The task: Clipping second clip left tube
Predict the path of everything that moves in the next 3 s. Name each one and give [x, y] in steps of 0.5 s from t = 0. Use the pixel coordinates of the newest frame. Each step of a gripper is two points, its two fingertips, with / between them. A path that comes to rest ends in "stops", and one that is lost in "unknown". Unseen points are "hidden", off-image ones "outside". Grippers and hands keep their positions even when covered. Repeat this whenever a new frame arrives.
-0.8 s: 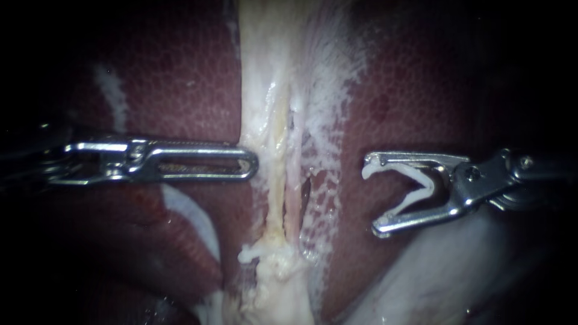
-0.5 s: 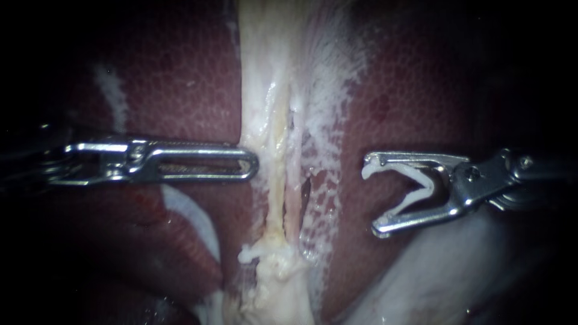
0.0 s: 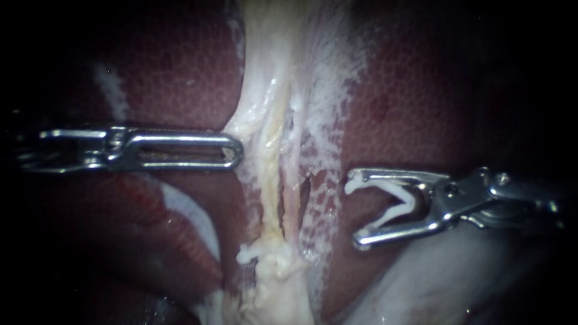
white surgical clip: [384, 204] [344, 219] [303, 233] [276, 246] [254, 250] [244, 246] [245, 239]
pale yellowish tissue tube: [270, 166] [263, 168] [257, 169] stops
left gripper: [243, 151]/[238, 154] [235, 152]/[231, 156] [228, 154]/[223, 157] [226, 155]/[221, 159] [228, 157]/[223, 160] stops
right gripper: [349, 175]/[356, 243] [314, 191]/[316, 254] [279, 206]/[275, 265] [255, 219]/[248, 277] [230, 225]/[228, 281] [217, 227]/[218, 270] [217, 230]/[217, 252]

